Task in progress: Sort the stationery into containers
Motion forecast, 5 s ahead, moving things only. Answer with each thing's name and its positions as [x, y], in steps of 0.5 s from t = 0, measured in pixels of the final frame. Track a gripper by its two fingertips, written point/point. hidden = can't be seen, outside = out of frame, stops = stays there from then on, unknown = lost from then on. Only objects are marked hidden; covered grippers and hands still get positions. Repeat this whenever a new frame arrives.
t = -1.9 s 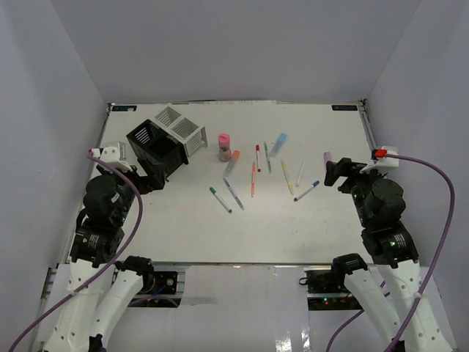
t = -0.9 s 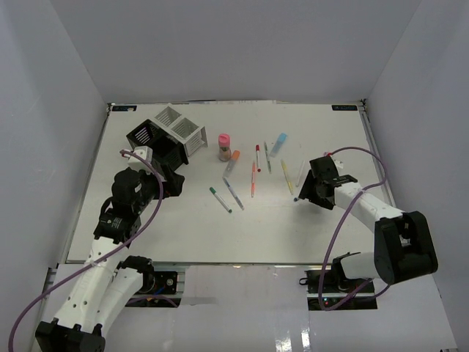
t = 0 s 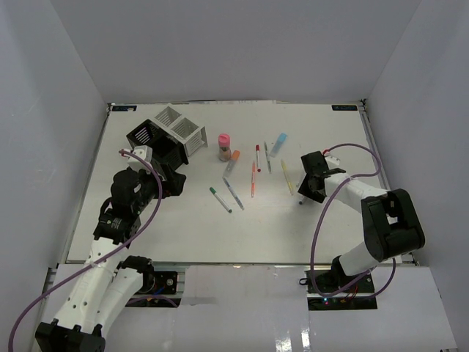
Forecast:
blue-capped marker: [308, 191] [311, 194] [311, 194] [297, 187] [274, 173] [260, 171] [250, 172] [221, 163] [152, 133] [140, 133] [141, 135]
robot's left gripper: [163, 176]/[185, 176] [188, 169]/[206, 167] [194, 170]/[212, 168] [195, 174]/[212, 171] [228, 174]/[245, 172] [241, 164]/[251, 162] [247, 161]/[249, 161] [226, 151]/[228, 151] [132, 118]/[134, 117] [126, 122]/[128, 120] [124, 129]/[138, 120]
robot's right gripper: [305, 193]/[314, 198] [308, 191]/[310, 191] [308, 200]/[316, 202] [312, 201]/[312, 201] [280, 183]/[282, 183] [256, 182]/[257, 181] [251, 183]/[252, 183] [246, 188]/[266, 176] [263, 189]/[285, 181] [273, 193]/[296, 186] [291, 193]/[315, 195]

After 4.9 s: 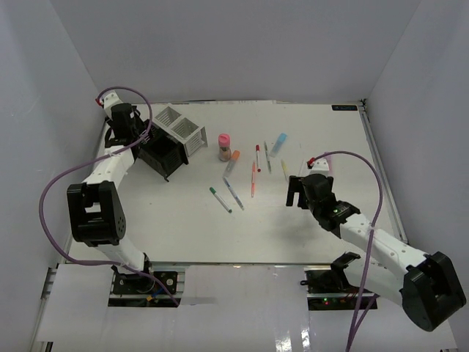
white marker: [300, 172] hidden hidden hidden hidden hidden [240, 171] [171, 137] [142, 125] [145, 134] [149, 136]
robot's left gripper: [126, 127]/[136, 121] [137, 139]/[157, 129] [156, 155]/[174, 147] [177, 156]/[195, 151] [225, 153]/[242, 151] [243, 159]/[254, 158] [246, 157]/[249, 157] [159, 125]/[161, 123] [129, 115]/[131, 113] [124, 129]/[141, 117] [133, 141]/[153, 130]
robot's right gripper: [289, 194]/[313, 194] [293, 181]/[311, 185] [298, 181]/[306, 183] [306, 184]/[308, 184] [265, 177]/[267, 176] [251, 181]/[253, 180] [244, 186]/[258, 175] [249, 189]/[269, 177] [246, 196]/[266, 184] [238, 206]/[254, 193] [220, 209]/[232, 197]

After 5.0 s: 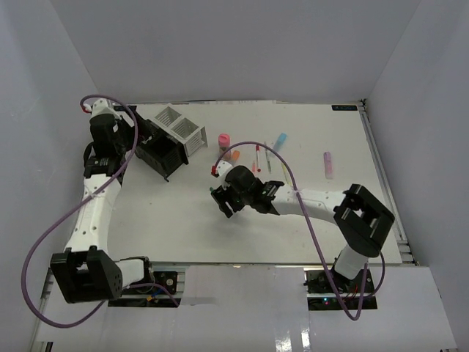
green-capped marker: [221, 199] [220, 200] [220, 201] [221, 193] [223, 184] [199, 161] [163, 135] [143, 133] [147, 139] stops
robot's left gripper: [129, 136]/[149, 124] [153, 164]/[171, 154] [171, 172]/[188, 163] [203, 177]/[220, 171] [218, 175]/[222, 173] [212, 160]/[214, 159] [136, 114]/[139, 113] [124, 126]/[134, 120] [129, 129]/[149, 118] [145, 161]/[165, 151] [148, 159]/[167, 150]
robot's right gripper: [221, 208]/[233, 196] [223, 210]/[228, 205] [228, 208]/[229, 207] [225, 193]/[226, 192] [226, 193]/[228, 192] [221, 197]/[240, 183] [235, 194]/[256, 183] [247, 192]/[269, 183] [257, 171]/[274, 169] [255, 165]/[265, 164] [258, 165]/[264, 165]

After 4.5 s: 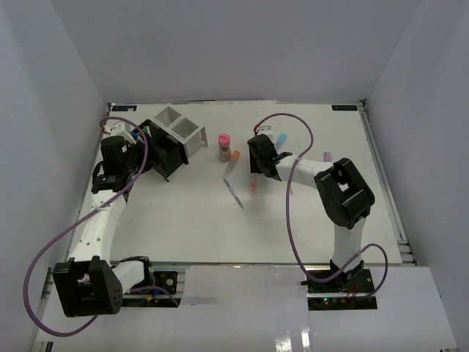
red-capped marker: hidden hidden hidden [248, 161] [248, 161] [238, 161] [150, 130] [144, 136] hidden hidden hidden
robot's left gripper: [145, 161]/[165, 151] [148, 159]/[167, 150] [159, 158]/[176, 148] [219, 156]/[235, 150] [249, 152]/[256, 151] [240, 147]/[242, 147] [136, 116]/[139, 114] [123, 125]/[130, 121] [125, 126]/[144, 114] [171, 156]/[191, 150] [212, 174]/[231, 170]
robot's right gripper: [255, 165]/[265, 164] [258, 165]/[264, 165] [268, 168]/[270, 168] [257, 170]/[259, 169] [252, 173]/[253, 172] [248, 176]/[265, 166] [268, 176]/[291, 171] [271, 181]/[295, 175] [279, 188]/[298, 185] [281, 186]/[289, 185] [286, 189]/[286, 189]

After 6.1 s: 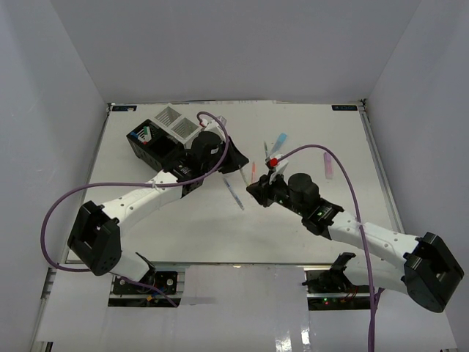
yellow pen: [244, 177] [205, 158] [153, 132] [155, 142] [154, 143] [153, 144] stops
blue pen: [233, 193] [233, 193] [233, 193] [233, 193] [230, 188] [227, 183] [224, 178] [220, 174] [211, 165] [160, 134] [159, 137]
robot's left gripper: [245, 160]/[247, 159] [196, 138]/[198, 137] [141, 115]/[143, 113] [142, 132]/[153, 126] [133, 129]/[155, 117] [172, 173]/[191, 164] [208, 181]/[224, 174] [229, 173]/[230, 173] [201, 143]/[203, 142] [149, 120]/[150, 119] [136, 133]/[153, 123]
robot's right gripper: [246, 187]/[249, 185] [241, 192]/[259, 181] [243, 198]/[261, 187] [240, 205]/[257, 193] [228, 203]/[242, 193] [236, 201]/[237, 201] [237, 195]/[238, 195] [234, 194]/[234, 194] [231, 197]/[249, 184] [241, 195]/[262, 184] [243, 188]/[265, 182]

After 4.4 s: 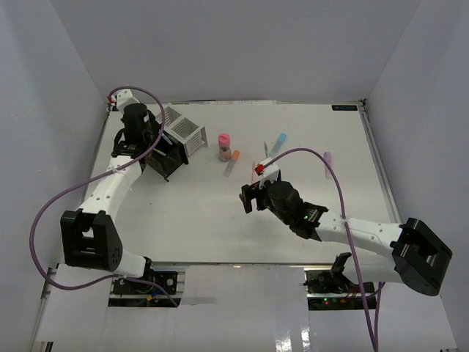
blue pen: [160, 133] [159, 137] [157, 140] [155, 144] stops
orange pen: [253, 179] [253, 180] [253, 181] [253, 182] [252, 182] [247, 179] [236, 170] [185, 144] [156, 143] [165, 144] [169, 144]
robot's left gripper: [150, 118]/[152, 117] [137, 132]/[152, 123] [141, 137]/[161, 126] [178, 163]/[197, 155] [220, 172]/[237, 167] [242, 164]/[248, 162] [239, 157]/[240, 157] [158, 118]/[159, 117] [139, 125]/[142, 122] [139, 140]/[159, 129] [151, 153]/[171, 145]
robot's right gripper: [240, 194]/[260, 184] [243, 189]/[266, 182] [245, 183]/[263, 180] [261, 189]/[262, 189] [255, 189]/[256, 189] [249, 186]/[250, 186] [241, 190]/[261, 179] [251, 189]/[271, 181] [256, 188]/[278, 181] [259, 169]/[279, 166] [259, 169]/[271, 167]

